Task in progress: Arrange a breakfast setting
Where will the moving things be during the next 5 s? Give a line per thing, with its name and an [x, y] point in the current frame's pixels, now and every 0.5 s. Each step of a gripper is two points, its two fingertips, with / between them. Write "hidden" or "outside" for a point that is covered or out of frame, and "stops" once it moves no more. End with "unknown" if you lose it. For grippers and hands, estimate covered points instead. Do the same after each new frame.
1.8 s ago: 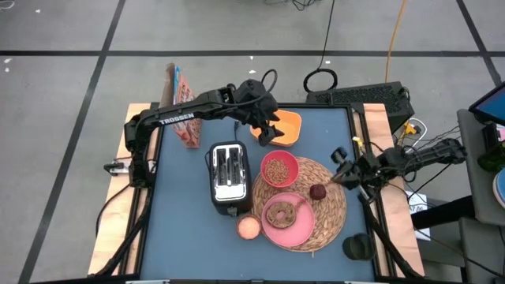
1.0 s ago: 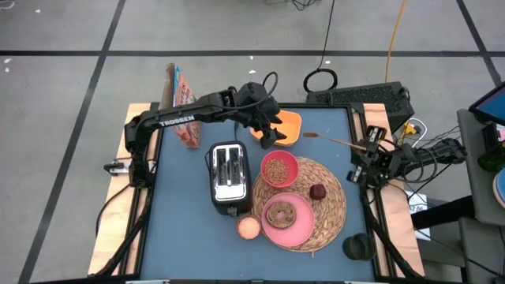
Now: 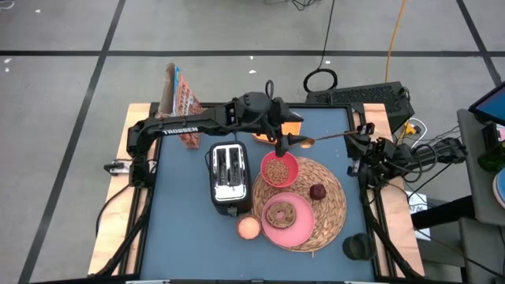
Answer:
copper spoon: [329, 137] [320, 142] [316, 144] [315, 145] [310, 143] [306, 141] [301, 140] [290, 144] [278, 149] [272, 151] [269, 152]
robot's left gripper: [303, 119]/[307, 137] [308, 128]/[311, 145] [310, 135]/[313, 152] [310, 139]/[312, 150] [311, 145]/[311, 146] [308, 146]/[308, 147] [293, 145]/[293, 145] [264, 151]/[264, 151] [262, 155]/[262, 156] stops
robot's right gripper: [344, 135]/[344, 134] [335, 138]/[336, 137] [331, 140]/[332, 138] [330, 140]/[331, 139] [330, 139]/[331, 138] [327, 142]/[328, 139] [321, 153]/[321, 141] [330, 146]/[331, 133] [307, 150]/[311, 133] [277, 165]/[280, 149] [273, 153]/[275, 140]

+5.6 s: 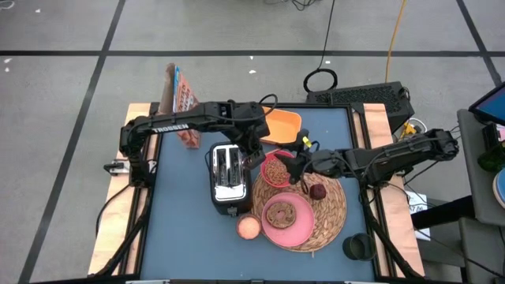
copper spoon: [267, 154] [267, 154] [267, 154] [267, 154] [267, 154] [272, 148] [281, 139] [289, 136] [295, 144] [305, 157] [306, 164]
robot's left gripper: [264, 155]/[265, 156] [265, 154]/[265, 155] [264, 154]/[265, 155] [265, 152]/[266, 154] [266, 148]/[268, 154] [254, 136]/[257, 142] [225, 113]/[228, 122] [225, 123]/[227, 131] [227, 130]/[229, 138] [230, 127]/[232, 136] [230, 127]/[232, 136]
robot's right gripper: [275, 154]/[276, 146] [275, 154]/[276, 148] [275, 152]/[275, 151] [275, 152]/[275, 151] [275, 152]/[276, 151] [277, 151]/[277, 150] [288, 146]/[289, 145] [295, 144]/[295, 143] [298, 154]/[299, 153] [309, 170]/[310, 169] [308, 178]/[309, 178]

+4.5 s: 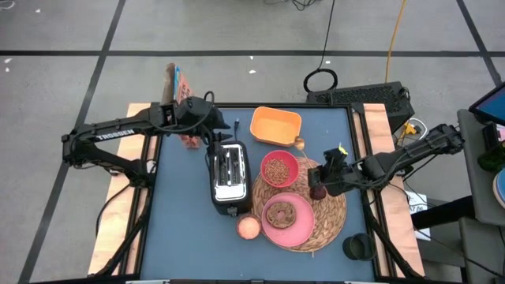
copper spoon: [305, 157] [306, 164] [306, 165] [306, 160] [305, 157] [304, 158] [303, 162] [301, 165] stops
robot's left gripper: [230, 127]/[232, 136] [230, 127]/[232, 136] [230, 127]/[232, 136] [230, 127]/[232, 136] [230, 127]/[232, 136] [230, 128]/[232, 136] [230, 128]/[232, 136] [230, 128]/[231, 136] [230, 128]/[231, 136] [228, 127]/[230, 135] [195, 123]/[197, 132]
robot's right gripper: [309, 170]/[310, 169] [308, 178]/[309, 178] [309, 175]/[310, 175] [306, 169]/[307, 169] [306, 164]/[307, 164] [304, 165]/[305, 165] [302, 169]/[303, 169] [302, 169]/[304, 169] [301, 170]/[305, 170] [309, 167]/[312, 167] [318, 157]/[319, 156]

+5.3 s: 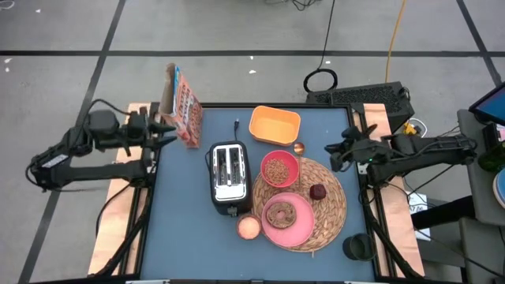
robot's left gripper: [179, 127]/[180, 136] [178, 140]/[179, 148] [187, 143]/[188, 151] [197, 146]/[198, 154] stops
robot's right gripper: [325, 148]/[326, 147] [331, 145]/[332, 144] [335, 144]/[335, 142] [336, 143]/[337, 141] [337, 144]/[338, 142] [345, 143]/[346, 141] [349, 148]/[349, 145] [325, 162]/[325, 160] [318, 167]/[318, 165] [316, 162]/[316, 160] [317, 161]/[317, 159]

